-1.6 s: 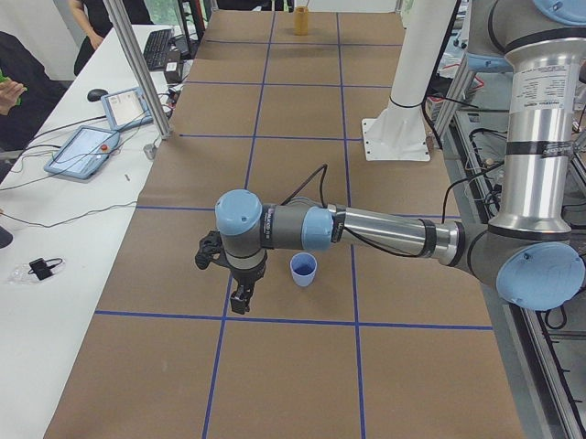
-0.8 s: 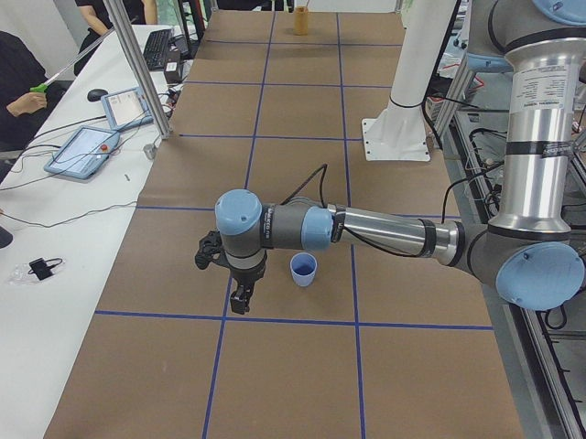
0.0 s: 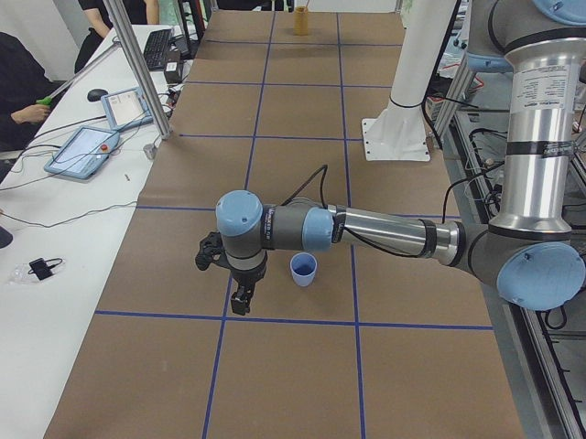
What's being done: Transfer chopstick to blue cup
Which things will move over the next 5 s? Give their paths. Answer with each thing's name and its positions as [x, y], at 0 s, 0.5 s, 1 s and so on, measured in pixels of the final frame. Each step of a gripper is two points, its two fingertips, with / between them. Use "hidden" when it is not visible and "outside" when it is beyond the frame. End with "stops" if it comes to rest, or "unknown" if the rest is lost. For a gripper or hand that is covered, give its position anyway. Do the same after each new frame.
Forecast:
blue cup: [303, 269] [303, 269] [303, 269] [303, 269] [303, 269] [303, 269] [303, 269] [303, 269] [302, 264] [287, 212] [272, 160]
robot's left gripper: [246, 310]/[259, 278] [241, 302]/[256, 271] [234, 275]/[248, 246] [270, 274]/[277, 245] [296, 284]/[297, 256] [286, 290]/[287, 262] [290, 290]/[292, 262] [296, 289]/[299, 263] [299, 280]/[299, 274] [295, 249]/[296, 248] [258, 174]/[258, 173]

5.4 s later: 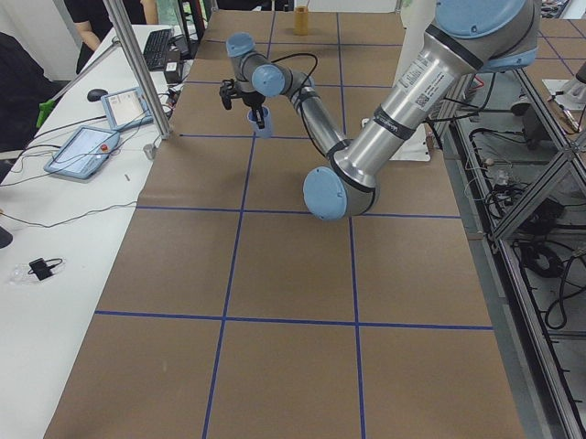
blue cup: [261, 123] [268, 124] [275, 126] stops
robot's left gripper: [262, 130]/[262, 129] [273, 124]/[273, 124] [276, 129]/[276, 128] [278, 129]/[276, 122] [270, 122]/[267, 106] [269, 117]/[266, 101] [269, 119]/[267, 103] stops
robot's right gripper: [287, 12]/[287, 6] [287, 12]/[287, 6] [287, 12]/[287, 6] [286, 12]/[286, 5] [287, 7]/[286, 0] outside outside outside outside outside outside

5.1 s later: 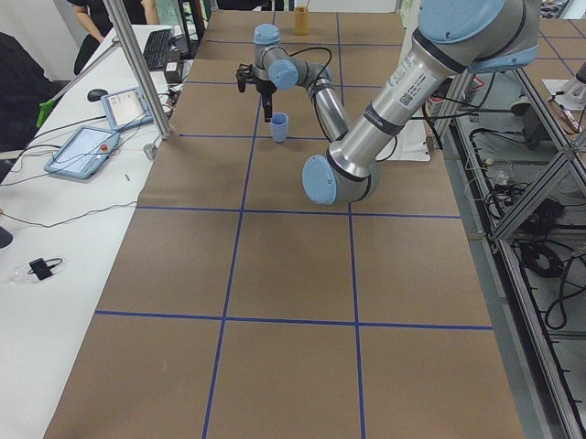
robot's left gripper: [267, 122]/[266, 106] [268, 122]/[266, 106] [268, 122]/[267, 105] [269, 124]/[268, 107] [269, 124]/[268, 107] [270, 123]/[269, 106] [271, 121]/[270, 103] [271, 120]/[270, 103] [271, 120]/[270, 103] [267, 123]/[267, 106] [242, 141]/[245, 122]
robot's right gripper: outside [301, 4]/outside [302, 7]/[310, 3] [304, 9]/[312, 6] [305, 10]/[310, 8] [309, 10]/[310, 9] [313, 8]/[314, 8] [311, 3]/[312, 3] outside outside outside

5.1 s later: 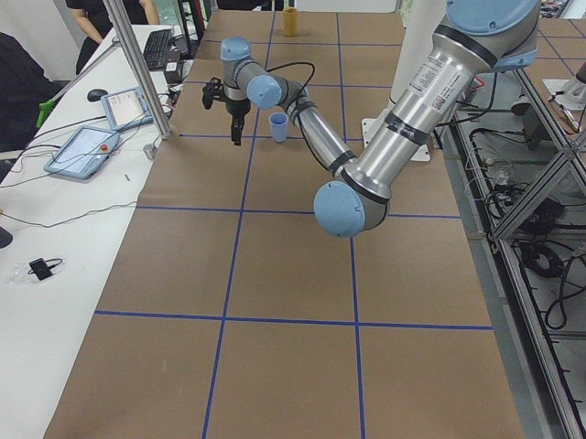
pink chopstick: hidden hidden hidden [281, 74] [285, 84] [289, 96] [289, 104] [288, 111] [286, 118] stops
robot's left gripper: [237, 146]/[241, 127] [207, 195]/[217, 175] [196, 239]/[211, 217] [197, 254]/[212, 231] [194, 264]/[210, 240] [194, 267]/[210, 243] [194, 267]/[210, 243] [193, 265]/[209, 241] [192, 262]/[208, 239] [193, 264]/[209, 240] [198, 270]/[214, 246]
robot's right gripper: outside outside [276, 29]/[277, 29] [296, 59]/[297, 59] [306, 80]/[306, 80] [307, 86]/[308, 86] [304, 94]/[305, 94] [300, 100]/[304, 98] [288, 94]/[297, 89] [263, 61]/[271, 57] [266, 31]/[266, 24]

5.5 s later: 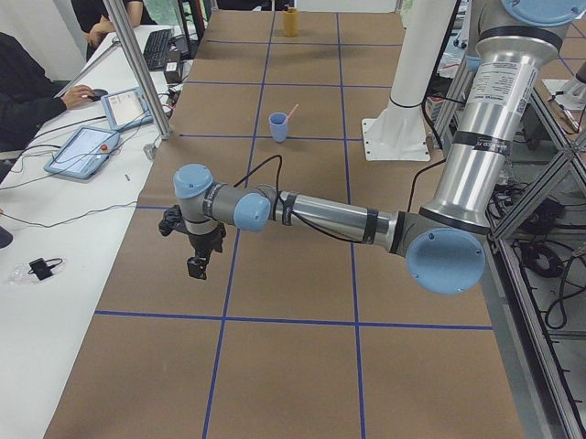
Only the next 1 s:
robot's left gripper: [203, 277]/[219, 253] [206, 282]/[221, 257] [216, 305]/[229, 276]

